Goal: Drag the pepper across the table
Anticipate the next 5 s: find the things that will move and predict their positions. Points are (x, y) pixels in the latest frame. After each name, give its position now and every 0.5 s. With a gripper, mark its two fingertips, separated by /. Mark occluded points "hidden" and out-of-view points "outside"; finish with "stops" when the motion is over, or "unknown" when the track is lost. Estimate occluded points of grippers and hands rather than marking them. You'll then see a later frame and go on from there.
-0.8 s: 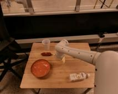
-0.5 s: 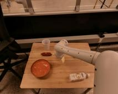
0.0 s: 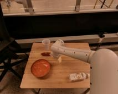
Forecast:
robot's right gripper: (60, 63)/(51, 56) (57, 61)/(49, 54) (56, 60)/(49, 53) (55, 60)/(49, 52) (54, 60)/(49, 52) (53, 59)/(48, 51) (53, 59)/(49, 52) (53, 60)/(49, 52) (52, 59)/(48, 51) (52, 58)/(48, 52) (52, 57)/(49, 53)

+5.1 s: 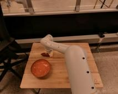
dark red pepper: (46, 55) (46, 55) (46, 55) (46, 55) (46, 55) (46, 55) (47, 55) (49, 54) (51, 53) (52, 52) (54, 52)
robot's right gripper: (52, 57)/(49, 53) (51, 56)/(50, 54) (51, 56)/(50, 54) (51, 55)/(50, 55) (51, 55)/(50, 55) (51, 55)/(51, 54) (52, 55)/(52, 54) (54, 54)/(54, 53) (56, 53)/(56, 53) (57, 53)/(57, 52) (59, 53)/(59, 52)

